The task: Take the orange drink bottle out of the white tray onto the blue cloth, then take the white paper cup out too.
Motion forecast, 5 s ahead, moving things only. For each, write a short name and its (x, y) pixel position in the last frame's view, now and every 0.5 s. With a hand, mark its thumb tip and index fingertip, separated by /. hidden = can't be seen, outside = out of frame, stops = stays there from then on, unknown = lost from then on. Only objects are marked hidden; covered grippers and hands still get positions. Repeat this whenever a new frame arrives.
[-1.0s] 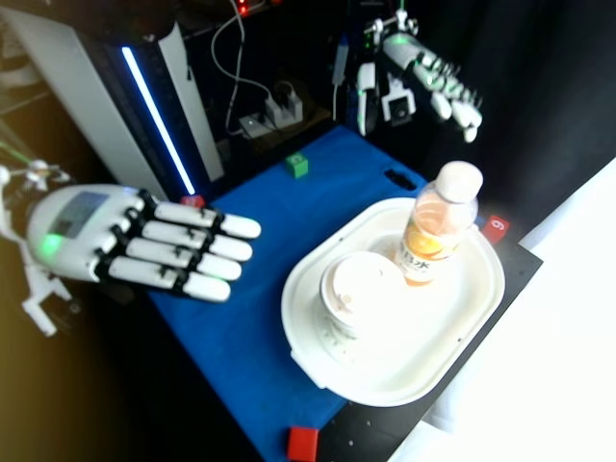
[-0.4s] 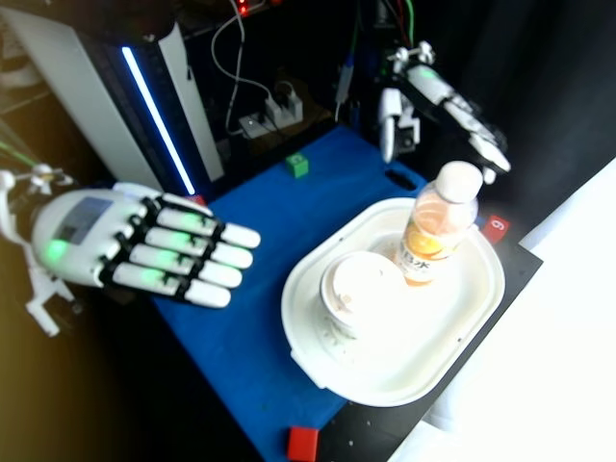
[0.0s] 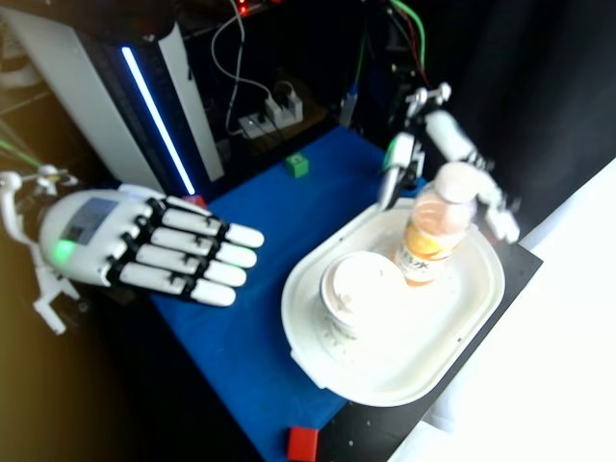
orange drink bottle: (436, 227) (433, 231) (422, 214) (382, 132) (340, 141) (344, 162) (348, 154) stops
white paper cup: (359, 300) (359, 300) (359, 300) (359, 300) (359, 300) (359, 300) (359, 300) (359, 300) (357, 299) (355, 299) (331, 268)
left robot hand: (212, 216)/(262, 240) (211, 217)/(260, 242) (211, 219)/(260, 243) (211, 220)/(259, 245) (211, 223)/(259, 248) (211, 227)/(257, 253) (219, 224)/(266, 250) (322, 204)/(381, 200) (336, 230)/(400, 245) (349, 255)/(419, 290) (329, 235)/(399, 266)
right robot hand: (383, 207)/(512, 238) (392, 229)/(470, 254) (384, 218)/(451, 240) (358, 154)/(412, 171) (328, 154)/(364, 174) (333, 146)/(390, 189) (341, 119)/(441, 153) (365, 98)/(455, 119) (365, 99)/(454, 121) stops

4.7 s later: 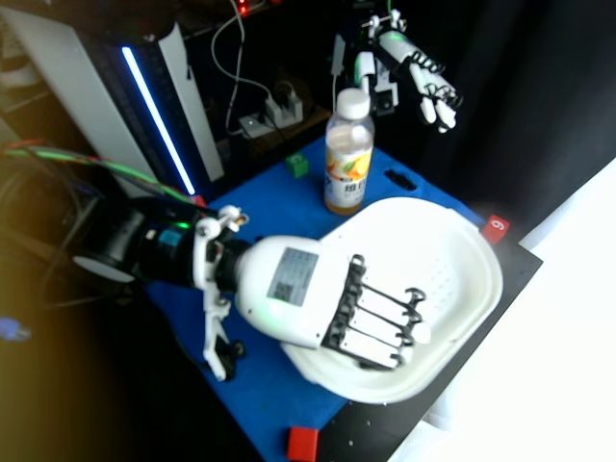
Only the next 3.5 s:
white paper cup: (354, 298) (316, 248) (274, 201) (255, 217) (248, 240) stops
left robot hand: (354, 266)/(426, 308) (312, 214)/(380, 238) (267, 167)/(331, 172) (246, 182)/(306, 181) (239, 204)/(295, 201) (205, 180)/(240, 153) (172, 157)/(186, 104) (152, 142)/(153, 75)
right robot hand: (366, 100)/(452, 124) (366, 100)/(452, 124) (367, 99)/(453, 124) (373, 103)/(460, 115) (379, 109)/(467, 106) (381, 104)/(473, 94) (382, 99)/(479, 83) (383, 96)/(483, 76)

